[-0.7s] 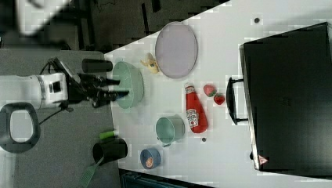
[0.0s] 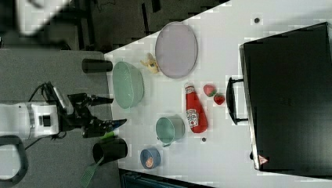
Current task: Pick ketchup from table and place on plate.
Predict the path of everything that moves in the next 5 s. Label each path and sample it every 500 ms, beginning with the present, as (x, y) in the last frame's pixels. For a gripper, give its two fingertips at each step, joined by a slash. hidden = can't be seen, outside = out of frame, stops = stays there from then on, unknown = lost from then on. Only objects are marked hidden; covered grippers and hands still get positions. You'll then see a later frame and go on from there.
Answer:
red ketchup bottle: (196, 111) (196, 111) (196, 111) (196, 111) (196, 111) (194, 109) (191, 106) (176, 103) (157, 96) (142, 83) (145, 66)
robot gripper: (127, 120)/(114, 100) (153, 117)/(143, 105) (180, 113)/(173, 109) (193, 112)/(187, 109) (202, 111)/(195, 109) (203, 110)/(195, 108) (201, 109)/(194, 107) (187, 105)/(179, 103) (168, 98)/(160, 96) (153, 85)/(145, 82) (157, 68)/(149, 65)

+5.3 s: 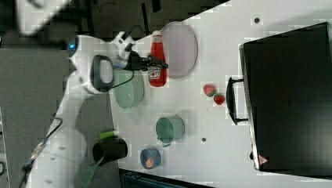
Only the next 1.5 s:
red ketchup bottle: (157, 62) (167, 59) (173, 58) (178, 56)
robot gripper: (168, 66)/(161, 62) (166, 63)/(157, 59) (154, 63)/(142, 57) (142, 63)/(128, 55)

